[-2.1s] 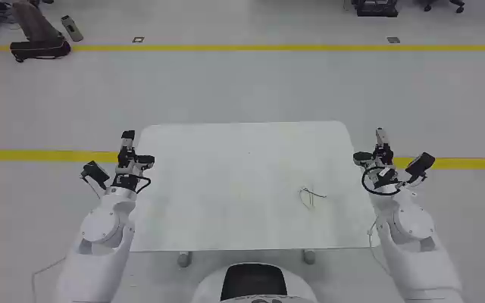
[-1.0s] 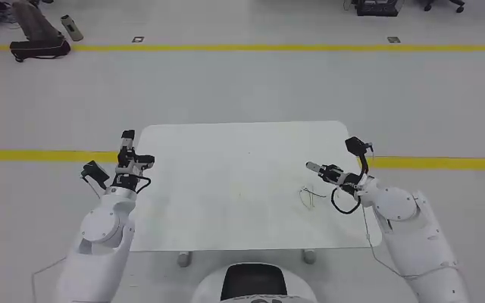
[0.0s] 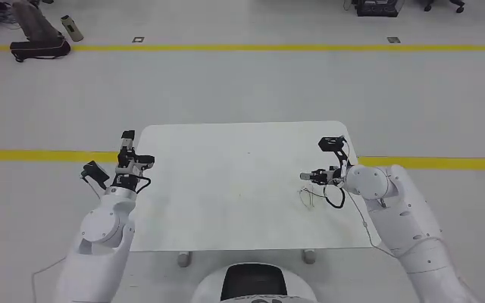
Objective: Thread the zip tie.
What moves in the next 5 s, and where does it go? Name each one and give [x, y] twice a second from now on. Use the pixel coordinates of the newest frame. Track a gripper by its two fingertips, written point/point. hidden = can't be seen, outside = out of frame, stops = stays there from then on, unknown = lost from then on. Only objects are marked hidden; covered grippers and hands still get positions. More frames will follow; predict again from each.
robot's right gripper: [298, 176]/[331, 174] [296, 178]/[329, 174] [300, 189]/[339, 179] [298, 194]/[333, 179] [296, 198]/[329, 181] [294, 193]/[326, 183] [293, 195]/[325, 184] [292, 196]/[324, 186] [294, 198]/[328, 188] [304, 195]/[317, 193] [307, 197]/[315, 196]

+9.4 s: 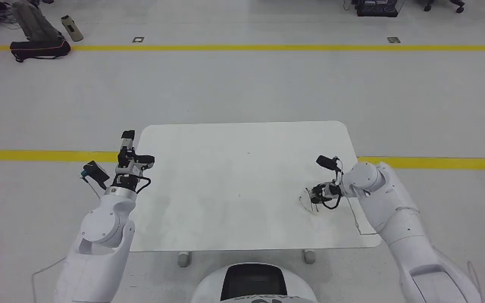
black zip tie: [311, 199] [312, 194] [313, 190] [320, 179] [325, 168] [318, 154] [311, 143] [311, 142] [308, 134] [297, 127] [289, 127]
robot's right gripper: [309, 196]/[309, 197] [309, 190]/[309, 190] [311, 186]/[312, 186] [317, 178]/[317, 178] [325, 168]/[325, 168] [314, 149]/[314, 149] [310, 141]/[310, 141] [310, 141]/[310, 141] [307, 132]/[307, 132] [292, 122]/[292, 122] [286, 125]/[286, 125]

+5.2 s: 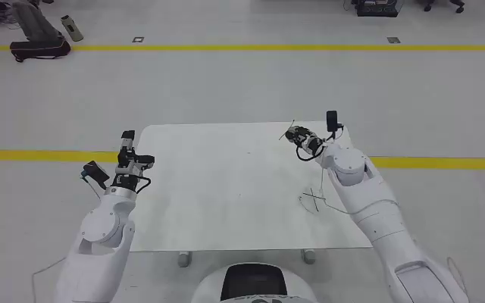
black zip tie: [287, 130] [288, 134] [289, 138] [290, 141] [290, 140] [291, 139] [289, 141] [287, 142] [282, 144] [273, 145] [264, 149]
robot's left gripper: [147, 158]/[129, 131] [147, 158]/[129, 131] [147, 158]/[129, 131] [147, 158]/[129, 131] [147, 158]/[129, 131] [148, 156]/[132, 130] [162, 146]/[167, 137] [175, 137]/[201, 145] [184, 138]/[219, 161] [208, 135]/[234, 179] [211, 133]/[234, 177]
robot's right gripper: [288, 128]/[288, 128] [290, 131]/[291, 132] [289, 141]/[289, 141] [291, 139]/[291, 140] [292, 140]/[292, 140] [292, 138]/[292, 139] [290, 139]/[290, 140] [287, 141]/[287, 142] [284, 143]/[284, 144] [273, 144]/[273, 145] [266, 147]/[266, 148]

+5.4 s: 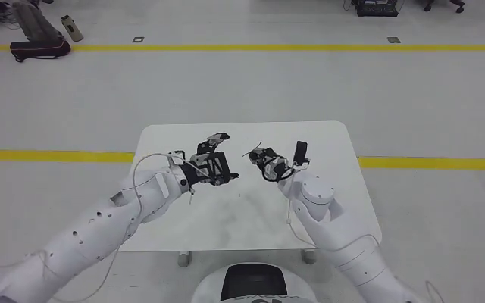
black zip tie: [252, 151] [246, 152] [245, 153] [247, 153] [246, 153] [246, 154] [245, 154] [242, 154] [239, 154] [227, 155] [224, 159]
robot's left gripper: [222, 129]/[237, 175] [224, 132]/[239, 176] [224, 128]/[240, 171] [229, 133]/[242, 170] [236, 143]/[242, 162] [238, 148]/[241, 158] [240, 154]/[240, 155] [239, 154]/[239, 155] [236, 154]/[236, 154] [225, 153]/[225, 153] [222, 159]/[223, 159]
robot's right gripper: [253, 148]/[253, 149] [247, 150]/[247, 150] [246, 151]/[246, 151] [248, 151]/[248, 151] [247, 151]/[247, 151] [246, 152]/[246, 152] [246, 152]/[246, 152] [252, 143]/[249, 160] [263, 136]/[256, 169] [278, 138]/[274, 167] [276, 145]/[274, 169]

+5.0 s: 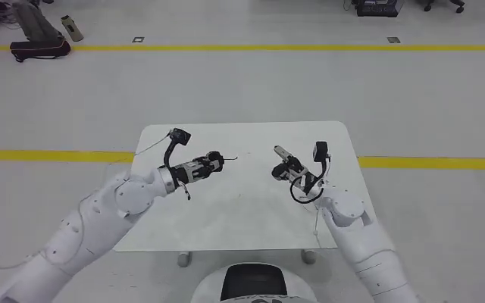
black zip tie: [224, 159] [227, 163] [229, 167] [230, 174] [235, 175] [236, 171] [238, 170] [240, 171] stops
robot's left gripper: [222, 159]/[223, 159] [222, 157]/[222, 157] [224, 167]/[224, 167] [224, 173]/[224, 173] [224, 173]/[224, 173] [227, 169]/[227, 169] [229, 169]/[229, 168] [230, 170]/[230, 170] [231, 173]/[230, 172] stops
robot's right gripper: [276, 145]/[274, 169] [274, 150]/[272, 172] [277, 162]/[267, 183] [276, 174]/[264, 193] [275, 173]/[261, 193] [271, 165]/[256, 185] [274, 163]/[254, 183] [261, 166]/[251, 177] [255, 170]/[249, 177] stops

